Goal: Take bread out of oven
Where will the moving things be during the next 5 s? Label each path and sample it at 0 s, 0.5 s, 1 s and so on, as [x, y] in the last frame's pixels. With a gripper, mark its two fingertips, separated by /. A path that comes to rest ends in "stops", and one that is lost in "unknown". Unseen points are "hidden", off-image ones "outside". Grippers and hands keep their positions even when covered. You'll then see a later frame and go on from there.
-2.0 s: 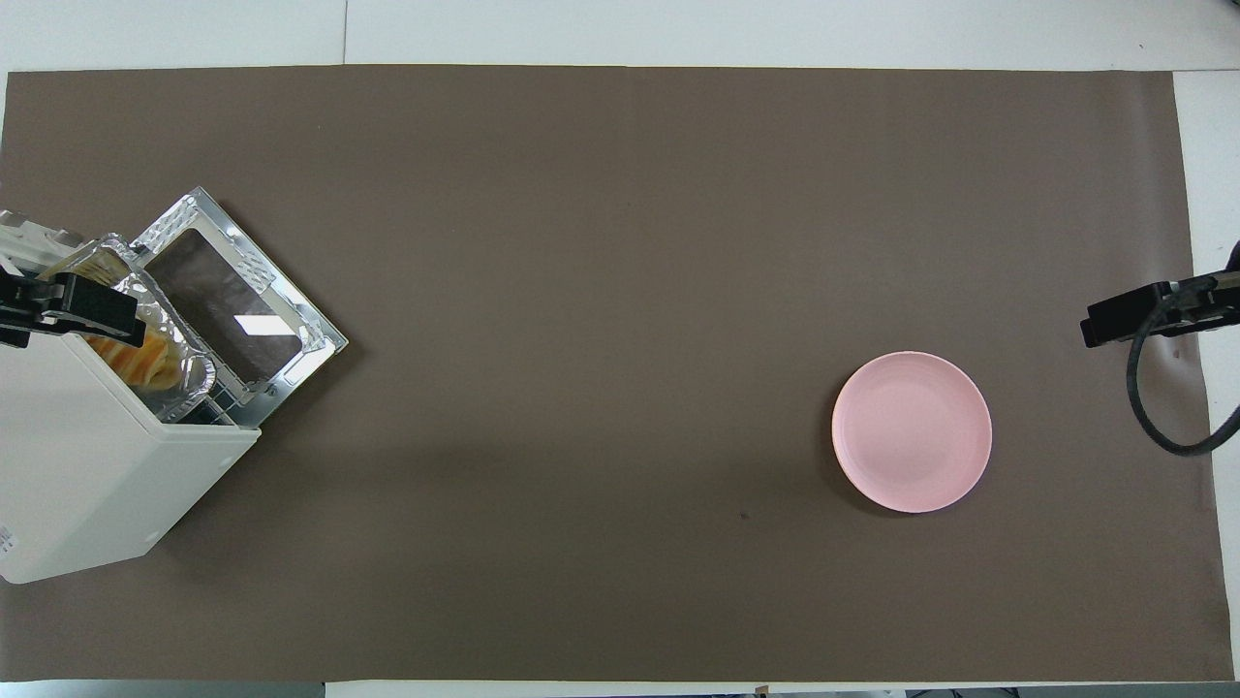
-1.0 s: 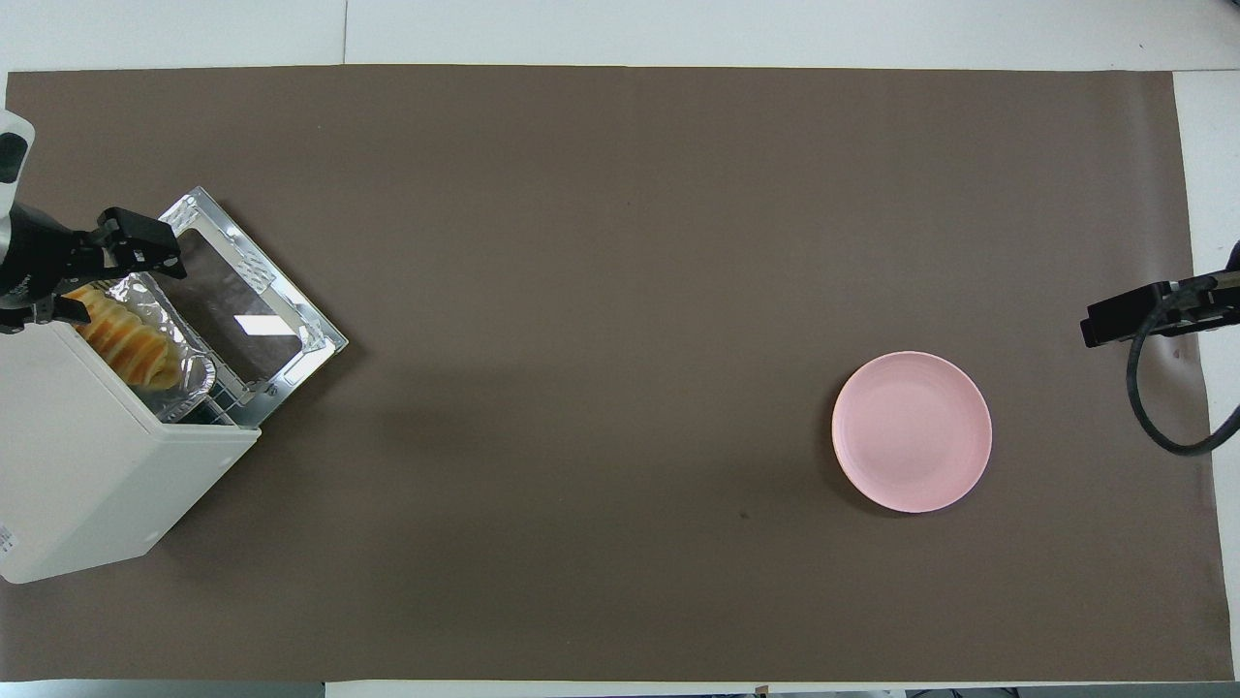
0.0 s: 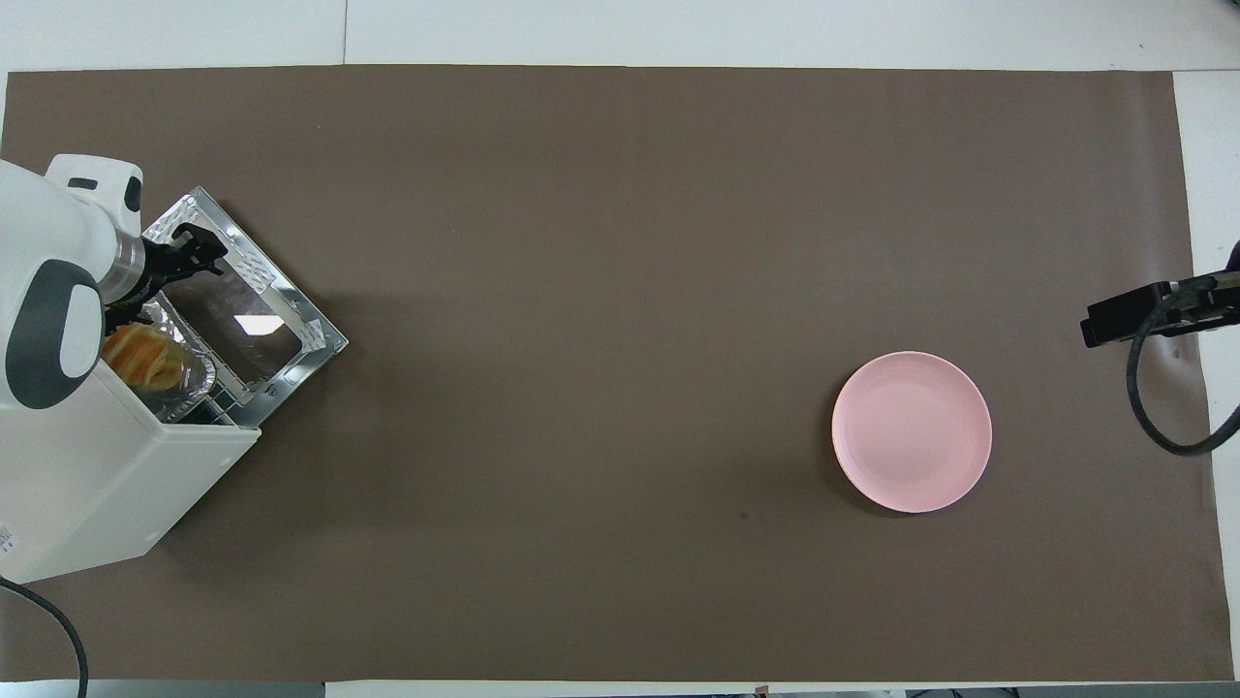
aluminium foil tray: [132, 330] [150, 333] [266, 301] [504, 296] [595, 308] [599, 315] [599, 316] [599, 316] [599, 316] [599, 316] [619, 302]
golden ridged bread: [124, 335] [142, 330] [266, 282] [497, 275] [587, 284] [592, 290] [593, 291] [593, 291] [593, 291] [596, 291] [619, 279]
robot's left gripper: [210, 264]/[145, 310] [208, 300]/[185, 317] [319, 261]/[317, 261] [586, 290]/[585, 290] [641, 305]/[639, 305] [640, 297]/[597, 301] [304, 183]/[218, 225] [169, 309]/[65, 337] [156, 372]/[49, 396] [147, 366]/[38, 385] [144, 369]/[35, 386]
robot's right gripper: [1203, 317]/[1092, 332] [1203, 317]/[1092, 332] [1203, 317]/[1092, 332] [1203, 317]/[1092, 332] [1203, 317]/[1092, 332] [1204, 317]/[1092, 332] [1211, 327]/[1099, 345] [960, 327]/[861, 333] [689, 298]/[617, 283] [681, 286]/[616, 274] [654, 281]/[641, 278]

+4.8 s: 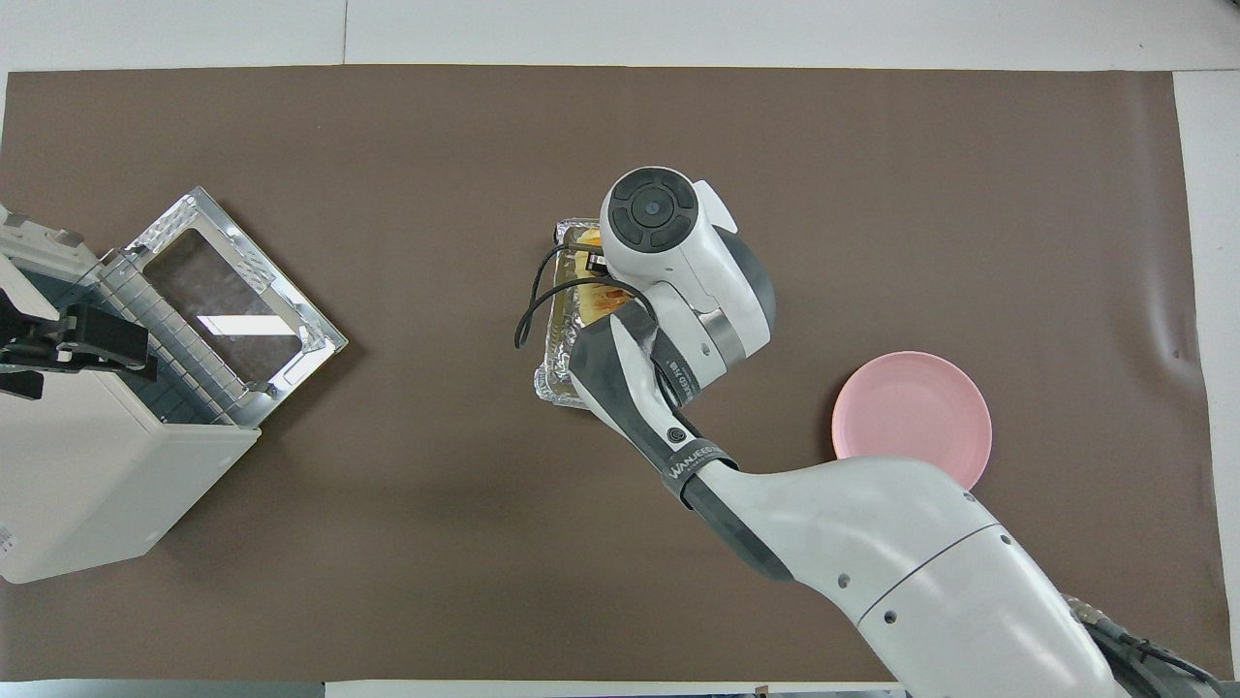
aluminium foil tray: [599, 316] [640, 287] [721, 256] [892, 224] [931, 221] [900, 219] [883, 220] stops
golden ridged bread: [601, 291] [638, 266] [713, 239] [870, 211] [909, 206] [881, 204] [863, 207] [852, 209] [852, 209] [852, 209] [885, 221]
robot's right gripper: [667, 283]/[628, 275] [654, 276]/[653, 276] [784, 209]/[783, 209] [935, 172]/[934, 172] [958, 181]/[957, 181] [935, 180]/[933, 180] [918, 182]/[871, 182] [935, 183]/[865, 189] [903, 202]/[835, 212] [877, 216]/[836, 226] [887, 222]/[874, 225]

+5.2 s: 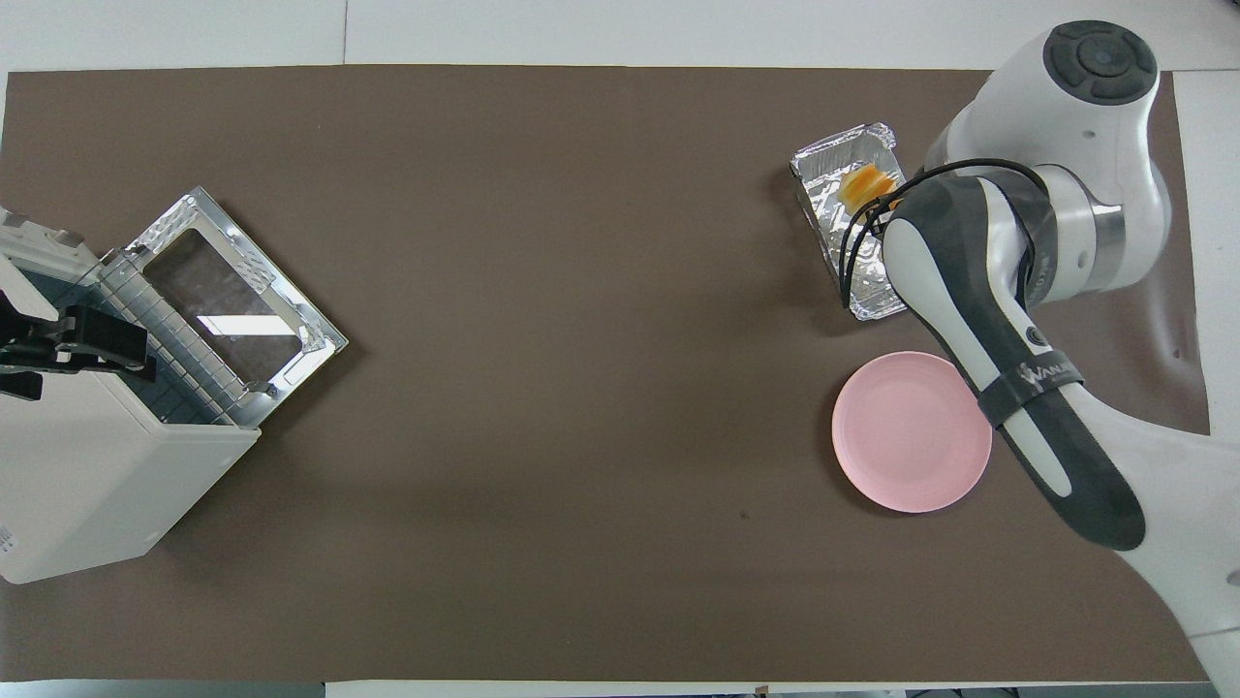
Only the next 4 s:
golden ridged bread: [897, 225] [928, 346] [905, 416] [893, 429] stops
robot's right gripper: [908, 234]/[895, 237] [947, 356]/[933, 359] [920, 426]/[908, 429] [919, 437]/[891, 444] [990, 405]/[911, 422] [1139, 357]/[1034, 376] [1208, 353]/[1096, 371] [1211, 334]/[1100, 348] [1209, 332]/[1100, 346]

